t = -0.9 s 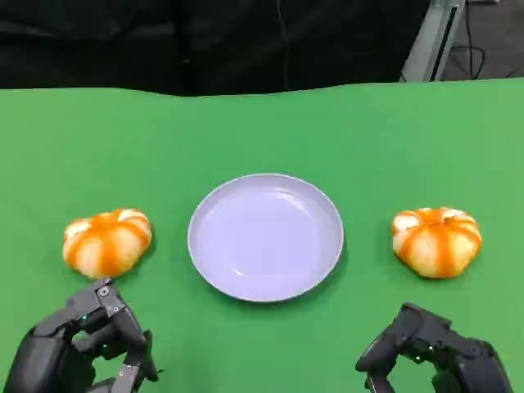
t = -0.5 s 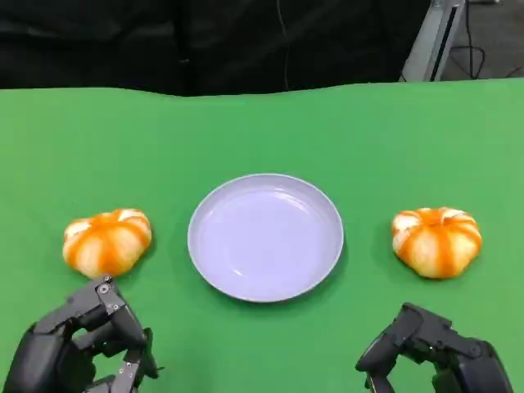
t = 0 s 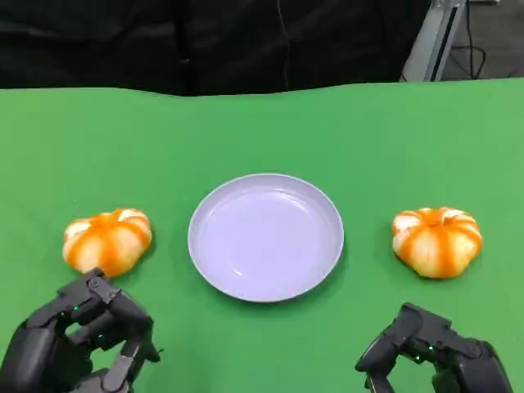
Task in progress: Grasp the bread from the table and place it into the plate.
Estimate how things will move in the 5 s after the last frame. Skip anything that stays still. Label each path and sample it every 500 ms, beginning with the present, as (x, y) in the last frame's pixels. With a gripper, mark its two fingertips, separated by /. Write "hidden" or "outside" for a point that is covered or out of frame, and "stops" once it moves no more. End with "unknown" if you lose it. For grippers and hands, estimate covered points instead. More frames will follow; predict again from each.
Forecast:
orange-striped bread bun: (107, 242) (107, 242) (107, 242) (107, 242) (108, 241) (123, 219) (147, 183) (190, 154) (255, 170) (272, 200) (272, 234)
left gripper: (156, 359)/(150, 324) (152, 327)/(155, 251) (128, 288)/(137, 200) (116, 275)/(129, 199) (112, 271)/(129, 207) (126, 250)/(142, 193) (153, 218)/(163, 165) (195, 193)/(202, 142) (258, 209)/(268, 158) (276, 236)/(288, 187) (267, 259)/(283, 181)
right gripper: (368, 382)/(358, 368) (365, 384)/(355, 369) (364, 385)/(355, 369) (363, 388)/(353, 373) (362, 391)/(352, 376) (362, 390)/(352, 376) (364, 388)/(353, 373) (364, 386)/(354, 370) (368, 386)/(358, 370) (367, 388)/(357, 372) (366, 388)/(355, 373)

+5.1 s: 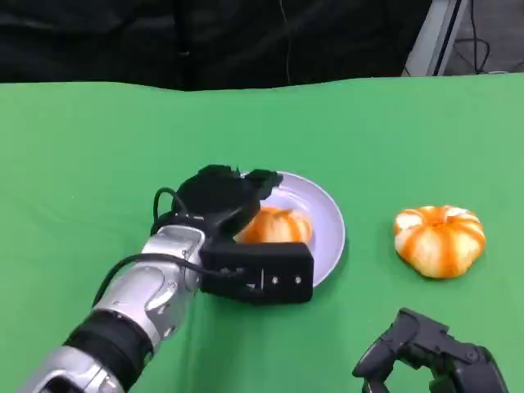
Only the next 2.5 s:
left gripper: (264, 263)/(281, 178) (254, 258)/(264, 175) (243, 253)/(247, 172) (216, 291)/(217, 227) (186, 339)/(184, 297) (168, 368)/(165, 338)

